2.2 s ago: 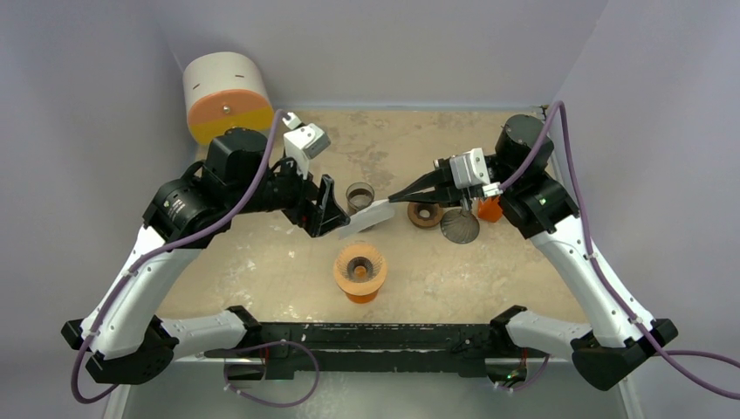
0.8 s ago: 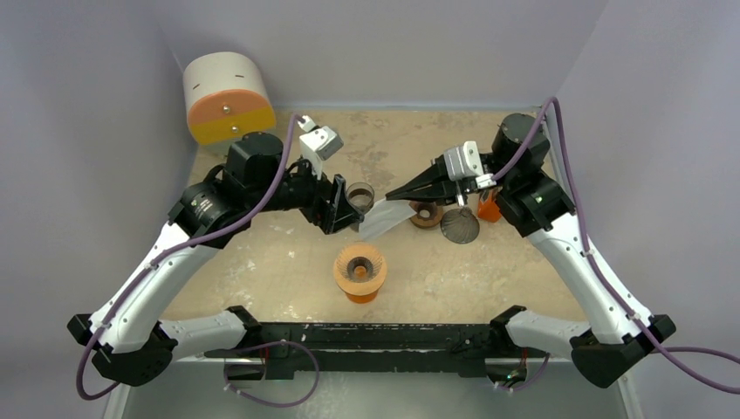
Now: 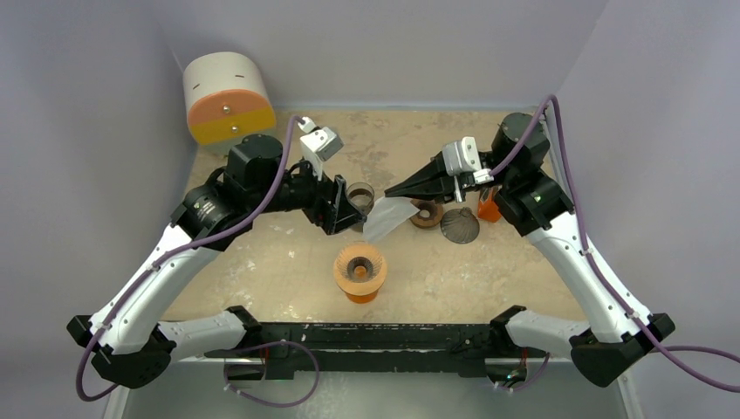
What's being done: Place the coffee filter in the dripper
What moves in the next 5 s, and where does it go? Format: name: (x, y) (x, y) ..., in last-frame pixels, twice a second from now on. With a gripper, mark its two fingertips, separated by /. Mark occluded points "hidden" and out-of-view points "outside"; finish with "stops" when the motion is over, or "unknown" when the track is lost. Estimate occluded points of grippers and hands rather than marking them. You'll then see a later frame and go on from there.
white paper coffee filter: (387, 215) (388, 211) (391, 213) (389, 204) (388, 208) (387, 216) (381, 214) (375, 205) (373, 197) (369, 188) (355, 175)
robot's left gripper: (348, 196)/(366, 217) (354, 199)/(366, 212) (358, 198)/(370, 211) (356, 202)/(370, 216) (345, 204)/(362, 217) (342, 215)/(360, 237) (352, 215)/(367, 240) (357, 203)/(366, 233) (367, 214)/(368, 217) (358, 211)/(359, 212) (338, 196)/(339, 197)
robot's right gripper: (386, 192)/(386, 192) (385, 190)/(385, 190) (384, 189)/(384, 189) (383, 186)/(383, 186) (384, 188)/(384, 188) (386, 197)/(386, 197) (388, 191)/(388, 191) (391, 177)/(391, 177) (395, 174)/(395, 174) (396, 179)/(395, 161) (401, 172)/(415, 143)

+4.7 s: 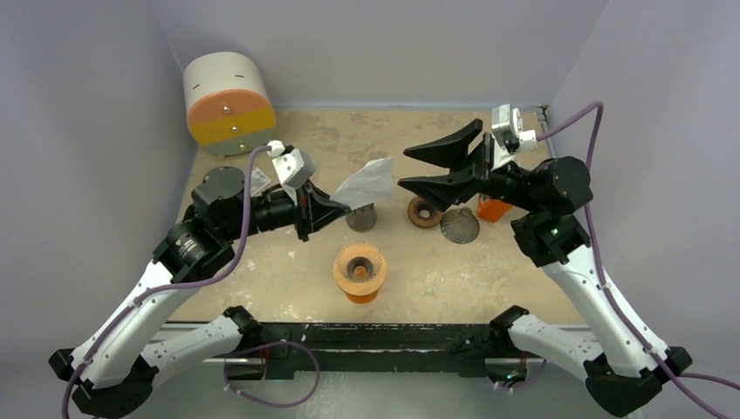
white paper coffee filter: (367, 184) (345, 167) (352, 160) (359, 153) (357, 152) stops
robot's left gripper: (350, 206)/(350, 208) (328, 187)/(329, 188) (337, 174)/(338, 175) (326, 162)/(328, 164) (325, 165)/(326, 166) stops
robot's right gripper: (400, 177)/(405, 151) (395, 173)/(411, 151) (373, 164)/(393, 161) (369, 157)/(385, 165) (370, 151)/(376, 159) (376, 146)/(379, 152) (373, 150)/(375, 155) (373, 150)/(375, 154) stops

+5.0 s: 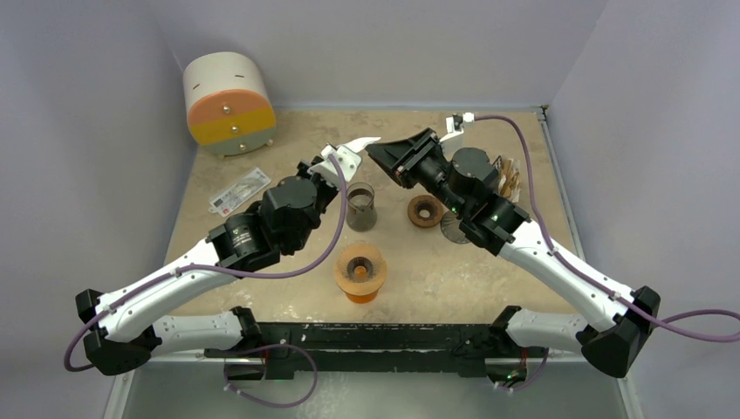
white paper coffee filter: (354, 149) (350, 145) (349, 146) (345, 149) (345, 159) stops
robot's right gripper: (367, 147)/(370, 151) (365, 148)/(367, 152) (364, 145)/(366, 150) (364, 150)/(366, 154) (366, 152)/(368, 156) (378, 148)/(380, 152) (375, 157)/(379, 162) (370, 160)/(374, 166) stops

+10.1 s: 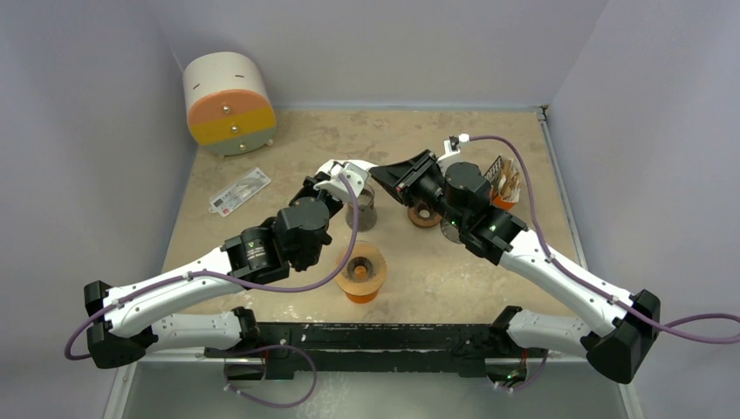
white paper coffee filter: (346, 170) (346, 168) (347, 167) (345, 168) (342, 168) (341, 167) (346, 168) (370, 190) (383, 178) (379, 174) (375, 170)
robot's left gripper: (318, 175)/(319, 175) (318, 175)/(320, 176) (322, 176)/(324, 177) (320, 182)/(321, 183) (321, 182)/(322, 183) (323, 183)/(324, 184) (314, 188)/(320, 192) (311, 184)/(336, 204) (328, 186)/(353, 209) (357, 185)/(382, 205) (350, 173)/(378, 188)
robot's right gripper: (371, 170)/(373, 173) (370, 170)/(371, 173) (365, 166)/(367, 170) (365, 164)/(367, 168) (358, 167)/(360, 171) (354, 168)/(355, 170) (363, 166)/(363, 166) (383, 184)/(383, 184) (389, 170)/(389, 170) (382, 172)/(382, 172) (379, 172)/(379, 172)

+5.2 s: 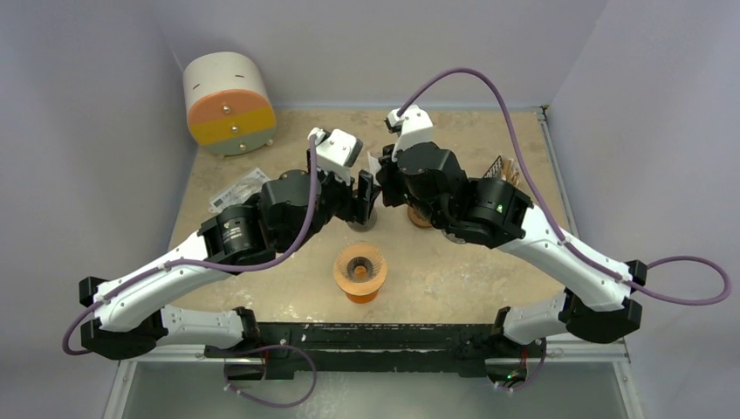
white paper coffee filter: (375, 169) (376, 179) (378, 191) (380, 186) (375, 197) (373, 207) (373, 216) (364, 213) (361, 221) (358, 235) (357, 236)
robot's left gripper: (351, 172)/(379, 186) (349, 167)/(377, 179) (346, 166)/(374, 177) (362, 184)/(377, 192) (366, 194)/(368, 194) (359, 199)/(360, 200) (358, 212)/(360, 213) (355, 215)/(356, 215) (356, 222)/(358, 222) (354, 233)/(356, 233) (352, 242)/(354, 242)
robot's right gripper: (378, 173)/(378, 173) (379, 174)/(379, 174) (375, 180)/(375, 180) (377, 183)/(377, 183) (385, 191)/(385, 191) (399, 203)/(399, 203) (394, 207)/(398, 206) (393, 206)/(397, 204) (362, 212)/(362, 212) (354, 219)/(354, 219) (361, 238)/(361, 238)

